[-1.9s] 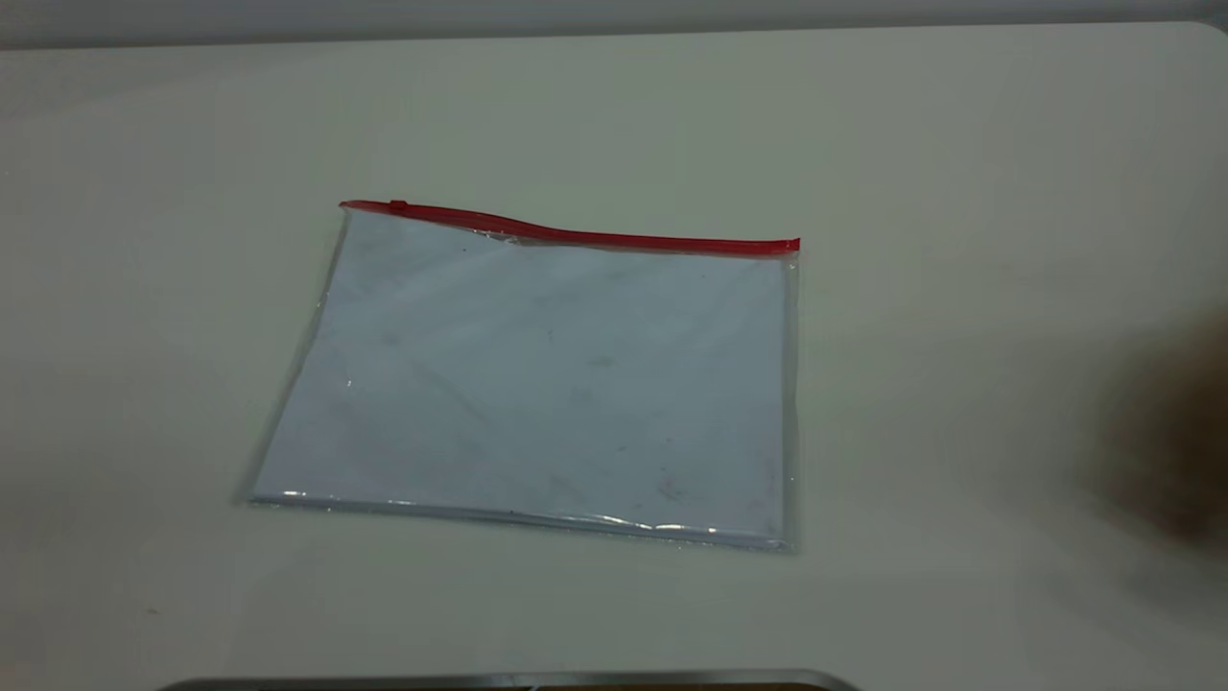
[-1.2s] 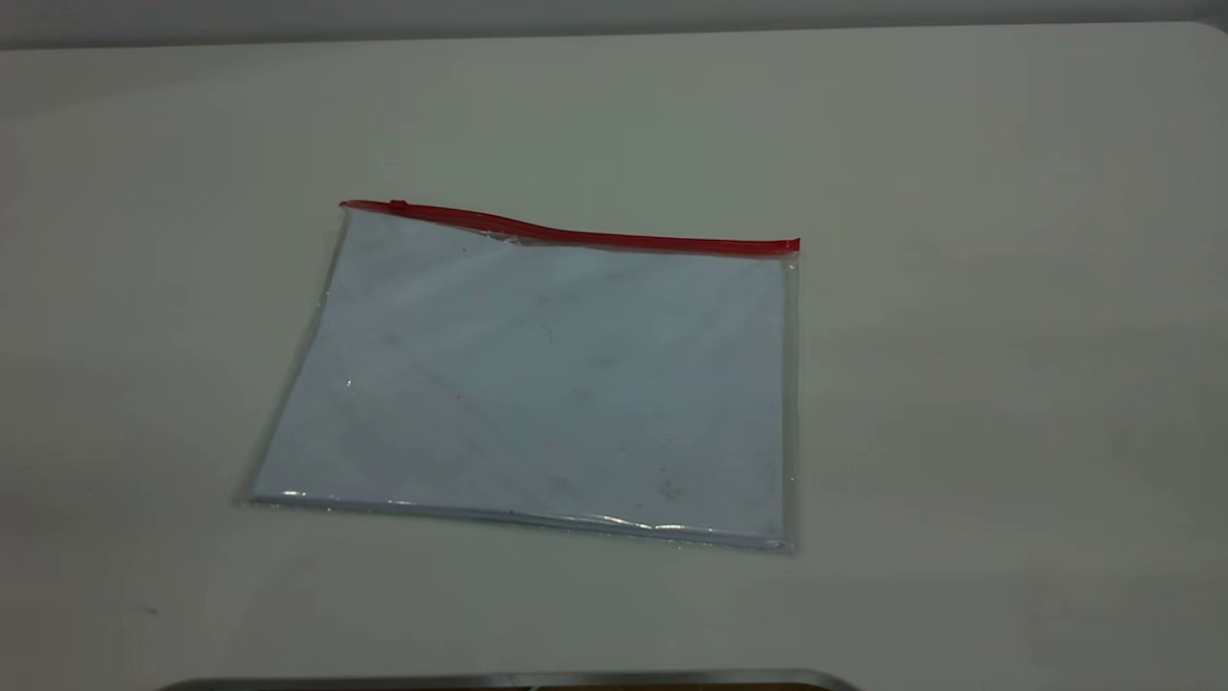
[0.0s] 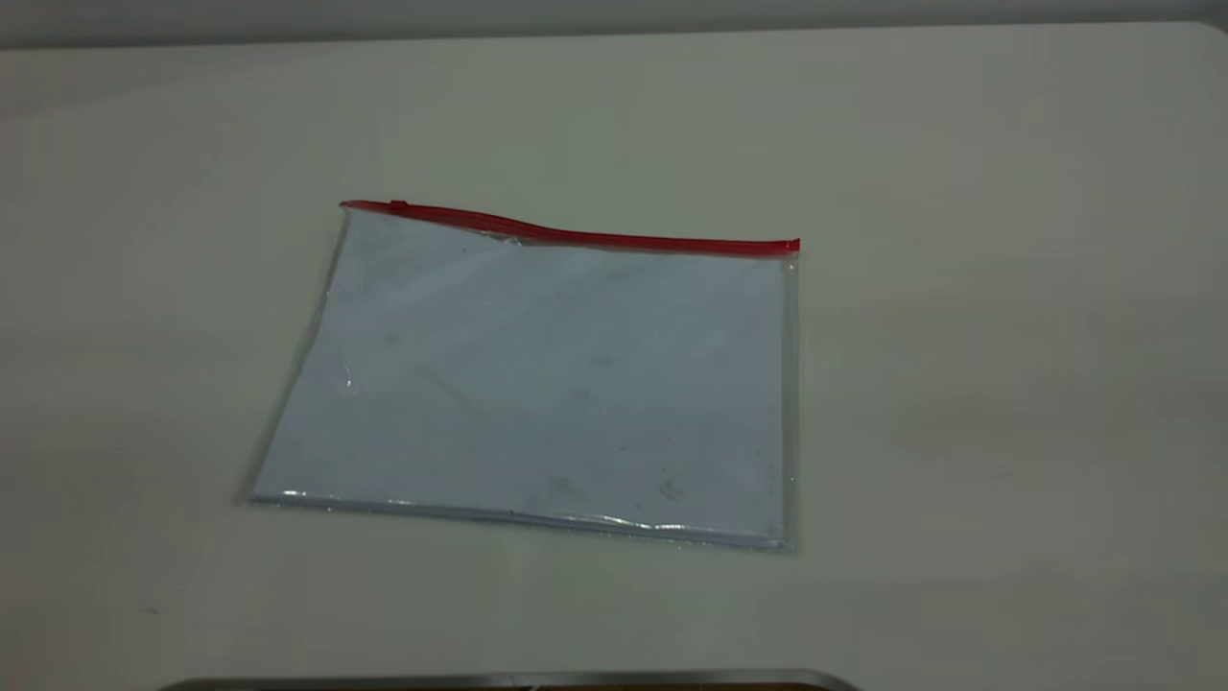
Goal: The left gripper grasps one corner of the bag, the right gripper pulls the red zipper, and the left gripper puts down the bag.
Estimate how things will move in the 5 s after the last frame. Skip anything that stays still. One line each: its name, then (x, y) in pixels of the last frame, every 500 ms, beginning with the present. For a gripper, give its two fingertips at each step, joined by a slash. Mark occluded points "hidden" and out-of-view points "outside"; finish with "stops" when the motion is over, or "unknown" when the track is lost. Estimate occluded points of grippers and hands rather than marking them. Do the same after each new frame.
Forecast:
clear plastic bag with red zipper: (539, 378) (539, 378) (539, 378) (539, 378) (539, 378) (539, 378) (543, 367) (562, 343) (617, 329) (667, 351) (706, 363)
robot's left gripper: outside outside outside (198, 117)/(270, 108) (259, 207)/(318, 197) (330, 246)/(376, 239) (375, 264)/(410, 256) (424, 162)/(425, 163) (520, 130)/(518, 134) (587, 145)/(584, 150) (623, 137)/(620, 142)
robot's right gripper: outside outside outside outside (1131, 21)/(1205, 17) (1131, 21)/(1203, 16) (1130, 20)/(1203, 15) (1093, 9)/outside (836, 34)/(886, 6) (660, 113)/(700, 92) (617, 81)/(656, 70)

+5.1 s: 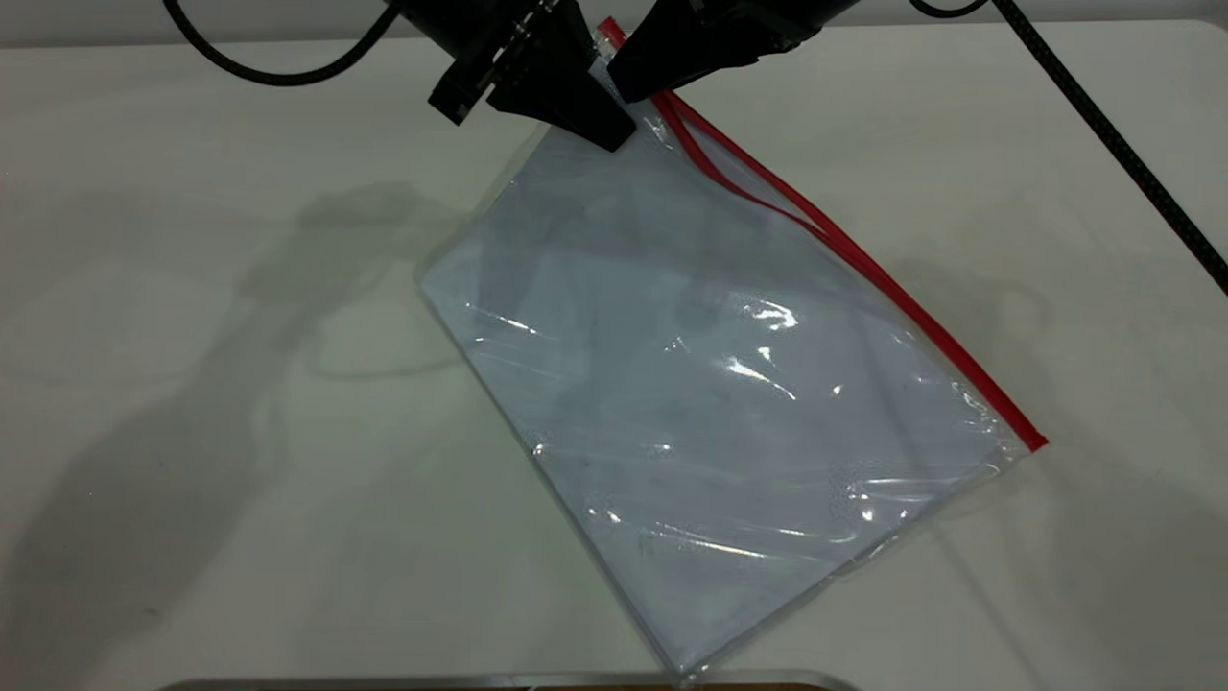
clear plastic bag with red zipper: (712, 365) (715, 367) (695, 361) (659, 347) (635, 338) (608, 312) (579, 305) (562, 329) (555, 363) stops
robot's left gripper: (629, 135)/(626, 139) (637, 136)/(634, 141) (637, 116)/(635, 120) (611, 105)/(610, 108) (595, 102)/(594, 105) (557, 83)/(556, 86) (491, 77)/(490, 79) (447, 135)/(445, 138) (380, 79)/(397, 98) outside outside
robot's right gripper: (618, 80)/(653, 70) (641, 77)/(646, 75) (678, 88)/(680, 87) (678, 123)/(681, 123) (679, 138)/(683, 137) (708, 176)/(712, 175) (811, 270)/(816, 267) (894, 306)/(907, 297) (851, 229)/(896, 199) outside outside

